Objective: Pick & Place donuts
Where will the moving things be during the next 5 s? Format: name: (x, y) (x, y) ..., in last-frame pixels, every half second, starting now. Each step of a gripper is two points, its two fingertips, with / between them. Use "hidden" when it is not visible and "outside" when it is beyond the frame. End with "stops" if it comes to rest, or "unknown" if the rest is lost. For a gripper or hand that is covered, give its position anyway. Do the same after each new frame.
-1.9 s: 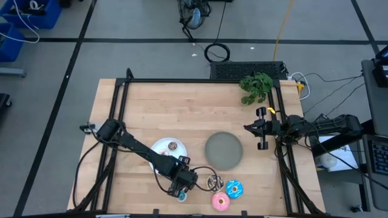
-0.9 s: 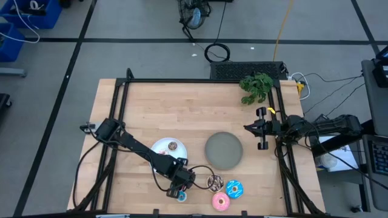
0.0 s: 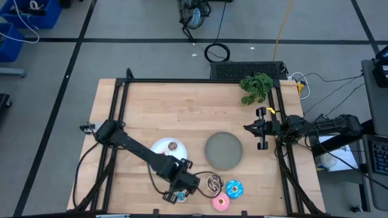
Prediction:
robot's left gripper: (183, 185)/(183, 186) (175, 180)/(174, 180) (170, 172)/(170, 173) (163, 164)/(163, 164) (158, 157)/(158, 158) (160, 162)/(160, 162) (162, 162)/(162, 163) (163, 160)/(163, 168) (164, 159)/(164, 166) (163, 163)/(163, 164) (164, 156)/(164, 167)

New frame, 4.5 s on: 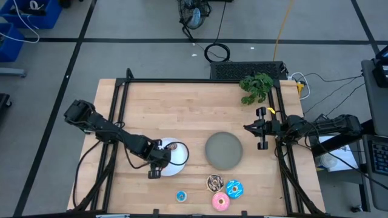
small red donut: hidden (162, 172) (166, 169) (169, 167) (169, 167) (169, 167) (169, 167) (169, 167) hidden hidden (169, 167)
robot's left gripper: (163, 163)/(163, 164) (164, 156)/(164, 167) (164, 162)/(163, 168) (165, 158)/(165, 164) (174, 158)/(174, 163) (176, 159)/(176, 159) (175, 158)/(175, 158) (176, 157)/(176, 158) (181, 166)/(181, 167) (186, 186)/(186, 187) (189, 189)/(189, 191)

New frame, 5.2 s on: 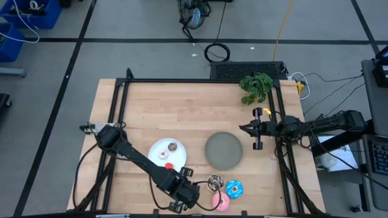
robot's left gripper: (189, 190)/(187, 194) (185, 189)/(182, 197) (184, 189)/(182, 197) (186, 187)/(185, 196) (193, 191)/(192, 199) (187, 192)/(186, 200) (184, 190)/(183, 198) (184, 190)/(184, 198) (183, 189)/(183, 197) (182, 195)/(182, 196) (179, 188)/(179, 189)

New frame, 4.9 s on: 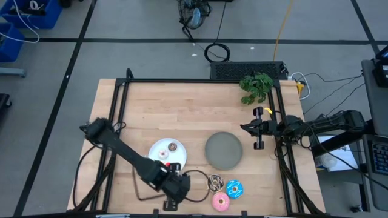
small blue donut: hidden hidden (171, 185) (172, 181) (174, 177) hidden hidden hidden hidden hidden (178, 163)
robot's left gripper: (181, 191)/(181, 191) (171, 183)/(171, 183) (171, 181)/(171, 182) (172, 181)/(172, 181) (174, 173)/(174, 174) (174, 163)/(174, 164) (178, 155)/(178, 156) (178, 158)/(179, 159) (176, 153)/(181, 162) (177, 154)/(180, 160) (174, 139)/(174, 139)

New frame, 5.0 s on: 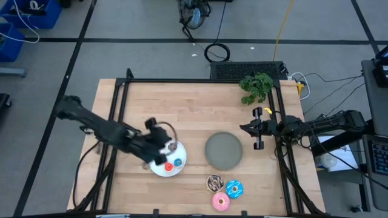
robot's left gripper: (174, 139)/(174, 139) (159, 118)/(159, 118) (155, 118)/(155, 119) (155, 127)/(155, 127) (156, 129)/(156, 130) (152, 130)/(152, 130) (152, 119)/(152, 120) (150, 116)/(151, 117) stops
robot's right gripper: (241, 126)/(241, 126) (239, 127)/(239, 127) (239, 127)/(239, 127) (240, 127)/(240, 127) (240, 127)/(240, 127) (240, 127)/(240, 127) (239, 129)/(239, 129) (221, 149)/(221, 149) (227, 181)/(227, 181) (231, 190)/(231, 190) (232, 188)/(232, 188)

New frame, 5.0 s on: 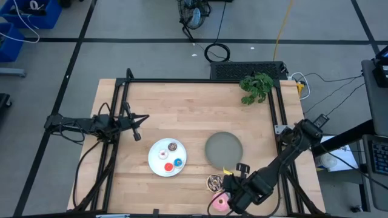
large blue donut: (234, 189) (234, 189) (234, 189) (234, 189) (234, 189) (233, 187) (231, 185) (233, 174) (229, 156) (226, 145) (227, 145)
robot's right gripper: (232, 188)/(232, 188) (236, 193)/(237, 186) (235, 188)/(237, 179) (234, 188)/(235, 180) (236, 186)/(237, 180) (237, 183)/(237, 183) (233, 181)/(233, 181) (236, 172)/(236, 172) (227, 151)/(228, 151) (225, 144)/(225, 144) (229, 142)/(229, 142)

